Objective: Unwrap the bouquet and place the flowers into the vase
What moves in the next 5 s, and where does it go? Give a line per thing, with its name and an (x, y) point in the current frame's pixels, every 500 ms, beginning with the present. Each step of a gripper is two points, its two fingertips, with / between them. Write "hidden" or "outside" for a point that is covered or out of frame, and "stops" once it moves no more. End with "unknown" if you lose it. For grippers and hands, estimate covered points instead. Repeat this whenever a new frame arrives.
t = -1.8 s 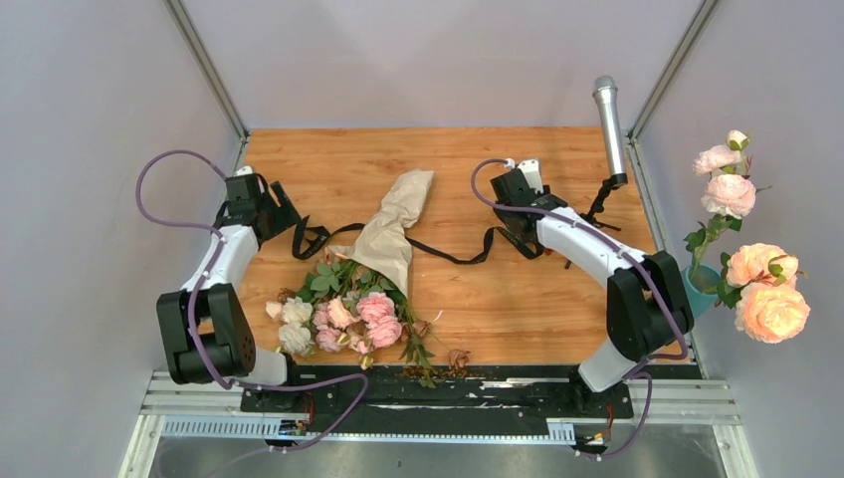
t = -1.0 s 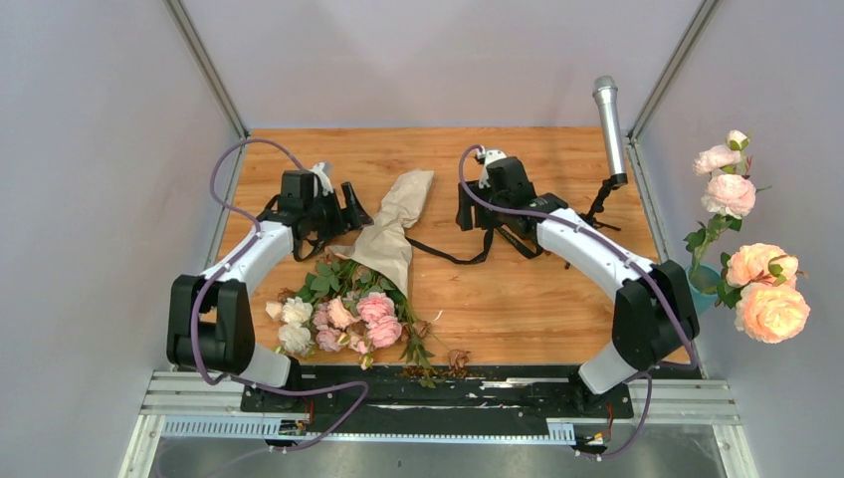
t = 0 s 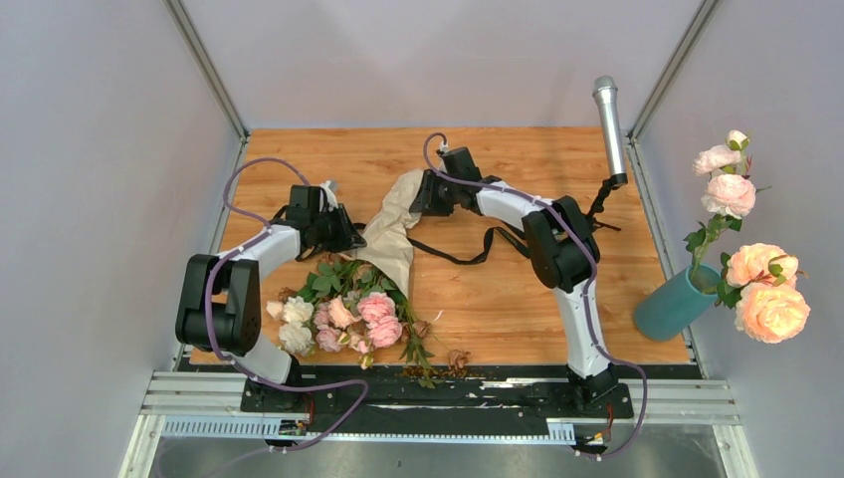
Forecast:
peach and beige wrapping paper: (389, 232) (393, 228) (399, 225) (401, 224) (403, 224) stops
robot's left gripper: (362, 244)/(365, 243) (370, 239)/(370, 239) (386, 230)/(386, 230) (383, 228)/(383, 228) (389, 226)/(389, 226) (392, 226)/(394, 226) (383, 209)/(397, 206) (394, 216)/(397, 215) (395, 204)/(395, 204) (389, 202)/(389, 202) (401, 207)/(403, 208)
robot's right gripper: (413, 208)/(422, 211) (416, 203)/(417, 204) (417, 198)/(436, 201) (422, 199)/(444, 201) (412, 229)/(428, 230) (419, 233)/(419, 233) (422, 237)/(422, 237) (422, 237)/(423, 237) (422, 236)/(422, 236) (419, 231)/(429, 231) (443, 212)/(464, 212)

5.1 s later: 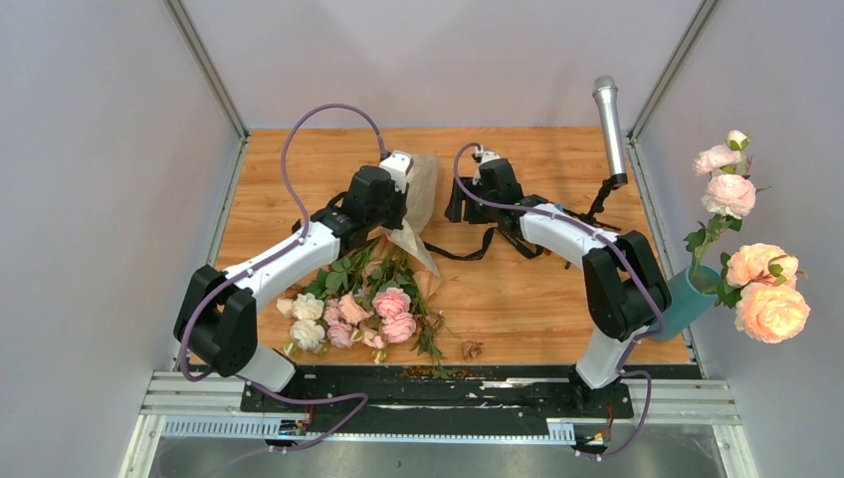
peach and beige wrapping paper: (405, 218) (402, 217) (401, 214) (409, 219) (418, 223) (427, 228) (427, 228) (426, 227) (426, 224) (434, 225) (439, 226)
robot's left gripper: (401, 208)/(406, 210) (382, 200)/(409, 205) (345, 184)/(373, 178) (360, 197)/(369, 193) (400, 192)/(400, 192) (461, 227)/(461, 227) (452, 224)/(477, 242) (408, 182)/(444, 198) (379, 176)/(416, 182) (383, 188)/(418, 193) (392, 196)/(409, 199)
robot's right gripper: (446, 213)/(467, 213) (454, 215)/(476, 215) (455, 218)/(478, 217) (455, 212)/(478, 211) (459, 195)/(484, 192) (485, 194)/(514, 194) (488, 196)/(520, 196) (479, 195)/(511, 193) (478, 198)/(502, 196) (509, 233)/(509, 233) (522, 247)/(522, 247)

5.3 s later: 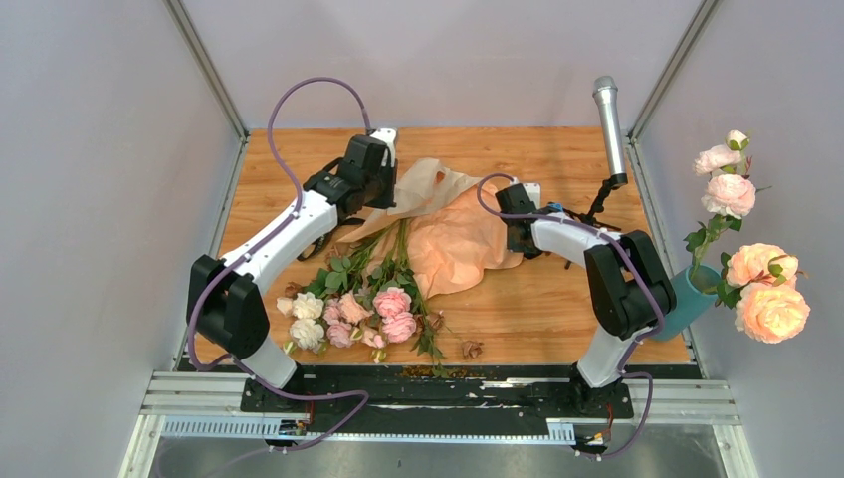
peach and beige wrapping paper: (439, 226) (422, 216) (410, 217) (409, 213) (409, 209) (411, 204) (413, 200) stops
robot's left gripper: (391, 196)/(391, 196) (320, 195)/(320, 195) (301, 212)/(301, 212) (289, 198)/(289, 198) (270, 198)/(298, 191) (284, 183)/(315, 170) (326, 211)/(352, 200) (317, 211)/(346, 203) (359, 224)/(382, 228) (361, 235)/(375, 239) (362, 244)/(371, 246)
robot's right gripper: (523, 247)/(523, 247) (522, 244)/(523, 244) (522, 240)/(522, 240) (527, 233)/(528, 233) (509, 224)/(526, 223) (464, 196)/(486, 190) (432, 201)/(448, 198) (428, 209)/(445, 205) (441, 220)/(456, 217) (444, 230)/(458, 226) (444, 230)/(457, 227)

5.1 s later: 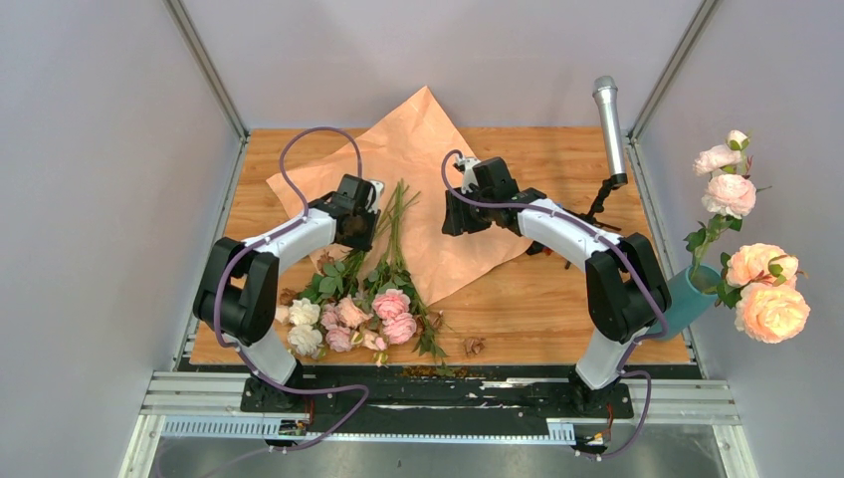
cream rose with stem: (330, 269) (330, 269) (327, 269) (324, 270) (346, 295) (347, 306) stops
robot's left gripper: (362, 245)/(370, 247) (365, 247)/(368, 248) (364, 244)/(364, 244) (360, 230)/(360, 230) (353, 221)/(354, 221) (347, 258)/(366, 260) (363, 288)/(374, 288) (369, 300)/(372, 300) (375, 287)/(375, 287) (373, 287)/(373, 287) (379, 295)/(379, 295)
robot's right gripper: (444, 230)/(457, 227) (444, 230)/(457, 227) (445, 231)/(458, 228) (442, 225)/(455, 222) (402, 236)/(413, 219) (402, 248)/(417, 235) (426, 238)/(442, 230) (432, 239)/(449, 232) (424, 236)/(436, 223) (400, 261)/(400, 234) (392, 290)/(388, 264)

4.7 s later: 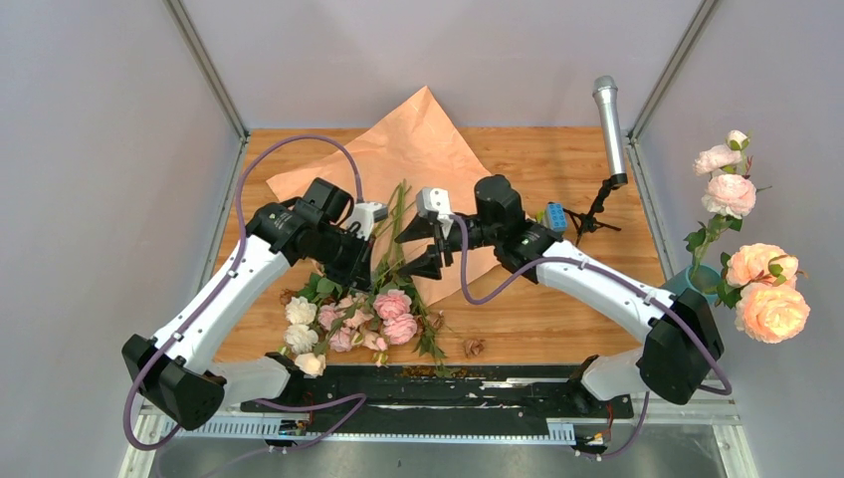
cream rose with stem: (350, 310) (351, 310) (353, 299) (360, 237) (374, 188) (379, 188) (380, 195) (381, 195) (459, 112) (597, 65) (731, 71)
robot's left gripper: (373, 292)/(373, 292) (381, 296)/(381, 296) (380, 290)/(386, 293) (345, 205)/(382, 218) (361, 194)/(391, 189) (373, 175)/(379, 172) (375, 179)/(375, 179) (377, 179)/(377, 179) (349, 184)/(382, 189) (313, 195)/(351, 200) (316, 204)/(353, 208)
robot's right gripper: (397, 270)/(394, 242) (389, 296)/(384, 271) (385, 289)/(385, 288) (412, 248)/(412, 247) (425, 214)/(426, 214) (416, 226)/(417, 225) (391, 220)/(403, 201) (386, 221)/(387, 218) (458, 141)/(459, 140) (612, 60)/(613, 59) (750, 76)/(752, 76)

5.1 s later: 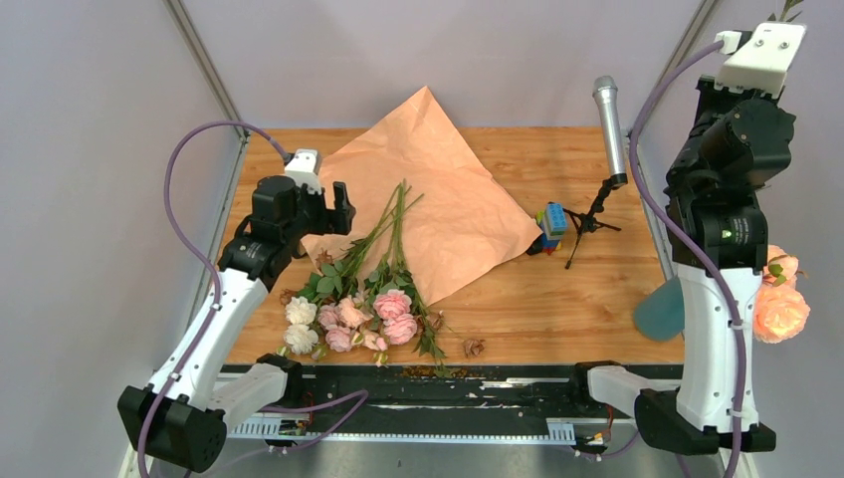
cream rose with stem: (752, 73) (751, 81) (760, 93) (735, 106) (724, 110) (713, 113) (709, 125) (712, 148) (703, 171) (689, 176) (686, 181)
robot's right gripper: (756, 85)/(758, 85) (760, 108)/(761, 108) (773, 109)/(774, 109) (741, 128)/(742, 128) (750, 113)/(751, 113) (721, 128)/(750, 130) (715, 132)/(774, 139) (719, 160)/(768, 173) (695, 179)/(752, 196) (667, 184)/(724, 204) (648, 188)/(707, 203)

